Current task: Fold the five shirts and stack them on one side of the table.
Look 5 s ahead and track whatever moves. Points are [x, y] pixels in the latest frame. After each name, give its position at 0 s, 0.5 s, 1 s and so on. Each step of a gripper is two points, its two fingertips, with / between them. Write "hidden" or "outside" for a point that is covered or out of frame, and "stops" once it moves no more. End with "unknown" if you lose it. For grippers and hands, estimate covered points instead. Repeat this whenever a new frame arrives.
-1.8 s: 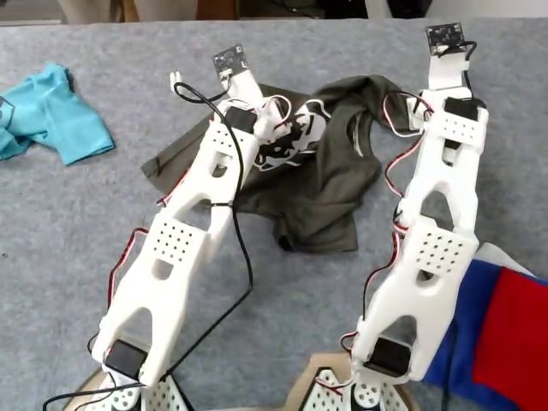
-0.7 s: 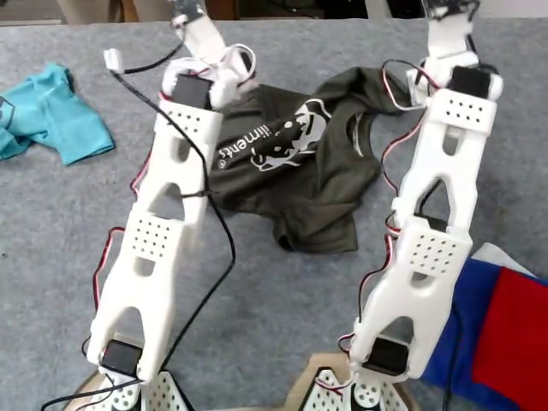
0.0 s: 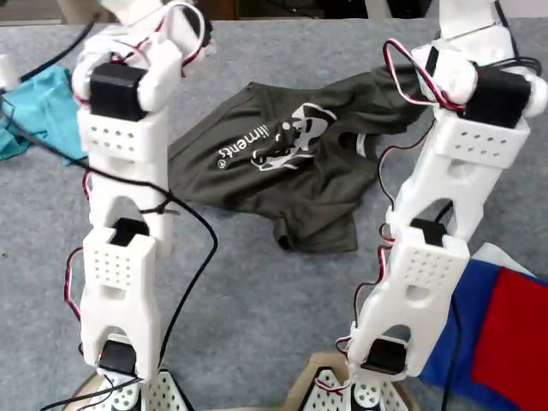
left gripper: [181, 57]/[190, 51] [244, 110]/[263, 101] [248, 111]/[266, 102] [251, 113]/[268, 103] [255, 114]/[270, 105] [257, 113]/[270, 105] [260, 111]/[269, 105] [258, 105]/[266, 99] [254, 105]/[267, 98] [257, 112]/[274, 103] [265, 113]/[276, 107]
right gripper: [429, 70]/[438, 70] [420, 86]/[429, 86] [417, 94]/[425, 93] [413, 101]/[420, 100] [410, 106]/[417, 105] stops

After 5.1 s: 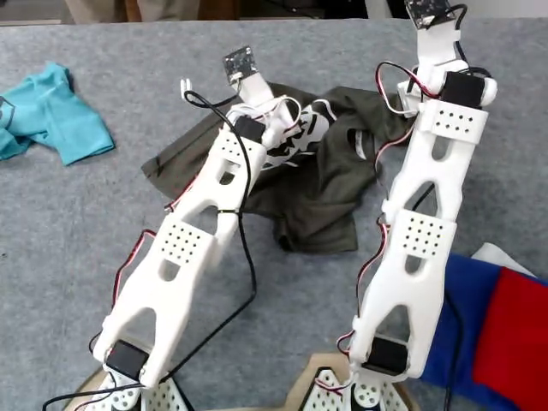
dark olive printed T-shirt: [289, 158] [289, 158] [296, 143] [324, 138] [393, 216] [359, 207] [251, 217] [249, 222] [277, 223] [294, 224] [294, 224]
left gripper: [267, 113]/[276, 108] [260, 92]/[267, 88] [232, 60]/[240, 55] [172, 22]/[182, 16] [141, 36]/[155, 30] [46, 56]/[63, 48] outside outside outside [166, 160]/[185, 155] [202, 192]/[222, 190]
right gripper: [410, 106]/[417, 105] [410, 106]/[417, 105] [431, 81]/[439, 80] [485, 26]/[498, 25] [485, 64]/[499, 62] [328, 36]/[342, 30] [163, 108]/[172, 98] [226, 137]/[234, 130] [345, 148]/[353, 145] [416, 156]/[423, 155] [415, 157]/[422, 156]

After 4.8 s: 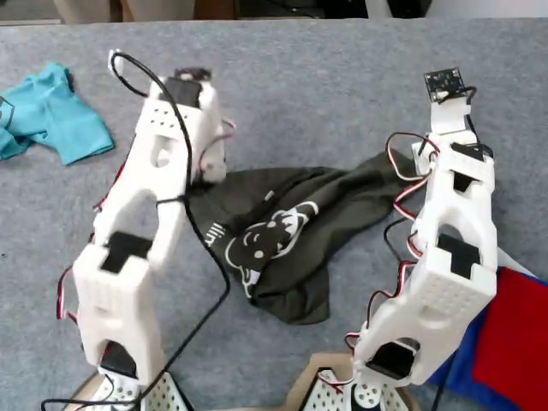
dark olive printed T-shirt: [294, 224] [294, 224] [294, 224] [294, 224] [292, 216] [289, 193] [290, 163] [291, 201] [289, 218] [278, 161] [265, 146]
left gripper: [192, 187]/[212, 184] [216, 201]/[237, 200] [234, 209]/[252, 210] [240, 209]/[250, 210] [226, 176]/[233, 176] [174, 108]/[182, 106] [65, 93]/[73, 90] [0, 164]/[7, 161] [23, 152]/[33, 151] [99, 69]/[109, 66] [116, 34]/[124, 32]
right gripper: [415, 157]/[422, 156] [415, 157]/[422, 156] [415, 157]/[422, 156] [415, 157]/[422, 156] [411, 144]/[418, 143] [417, 113]/[425, 112] [488, 78]/[500, 79] [530, 108]/[545, 110] [507, 133]/[522, 134] [414, 12]/[426, 9] [368, 11]/[377, 9]

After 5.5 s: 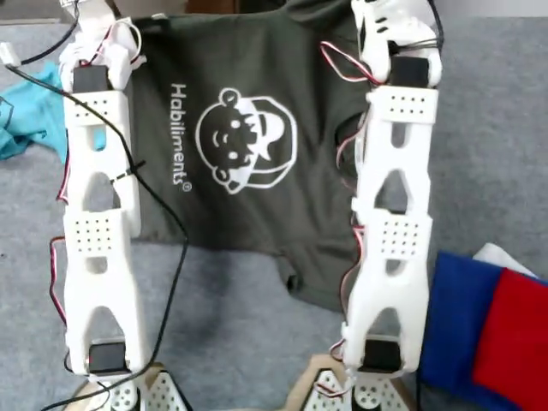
dark olive printed T-shirt: [265, 140] [268, 127] [267, 134] [266, 142] [265, 149] [268, 161] [270, 173] [269, 179] [268, 183] [267, 185] [265, 187]
left gripper: [124, 32]/[132, 28] [126, 20]/[134, 16] [124, 31]/[132, 27] [122, 42]/[130, 39] [120, 53]/[128, 50] [135, 92]/[142, 90] [145, 131]/[153, 130] [141, 154]/[149, 154] [142, 161]/[149, 161] [139, 174]/[147, 175] [132, 165]/[140, 165]
right gripper: [362, 11]/[371, 9] [366, 8]/[374, 6] [363, 23]/[372, 20] [361, 37]/[369, 35] [359, 52]/[366, 49] [362, 66]/[370, 63] [365, 79]/[373, 75] [364, 103]/[372, 99] [363, 162]/[371, 158] [362, 209]/[370, 204] [362, 209]/[370, 203]

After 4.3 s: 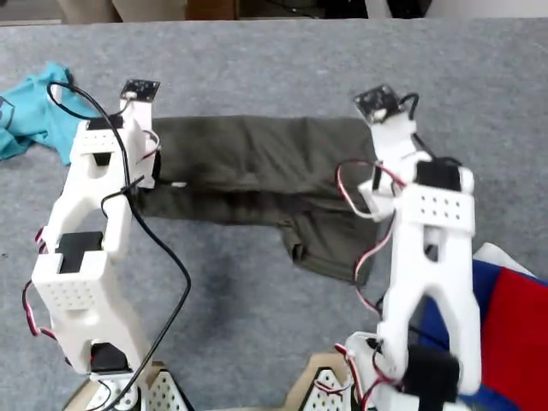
left gripper: [142, 178]/[150, 179] [135, 169]/[143, 169] [127, 160]/[136, 160] [120, 151]/[128, 150] [122, 154]/[137, 153] [124, 158]/[146, 157] [128, 151]/[149, 149] [134, 141]/[152, 138] [139, 131]/[154, 127] [138, 122]/[154, 118] [133, 139]/[149, 136]
right gripper: [362, 209]/[370, 205] [362, 209]/[370, 204] [362, 208]/[370, 203] [362, 208]/[370, 202] [351, 192]/[363, 184] [340, 176]/[357, 166] [344, 167]/[361, 157] [352, 159]/[369, 151] [360, 152]/[376, 144] [331, 144]/[347, 135] [299, 169]/[314, 159]

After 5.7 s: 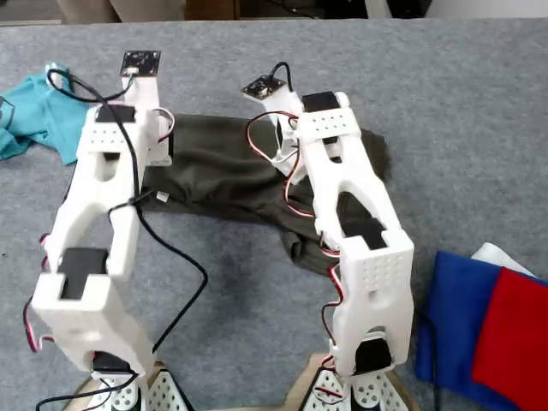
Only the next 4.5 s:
dark olive printed T-shirt: [264, 184] [264, 184] [265, 185] [271, 188] [277, 188] [279, 185] stops
left gripper: [152, 161]/[171, 159] [156, 163]/[170, 161] [160, 164]/[169, 163] [160, 164]/[169, 163] [162, 166]/[170, 164] [163, 155]/[173, 153] [156, 137]/[171, 135] [148, 143]/[165, 141] [141, 164]/[158, 161] [136, 193]/[153, 189]
right gripper: [287, 182]/[301, 172] [292, 198]/[302, 191] [296, 215]/[304, 210] [304, 222]/[311, 217] [325, 175]/[333, 170] [344, 150]/[354, 144] [352, 141]/[366, 133] [342, 155]/[359, 146] [326, 183]/[343, 174] [313, 206]/[330, 197]

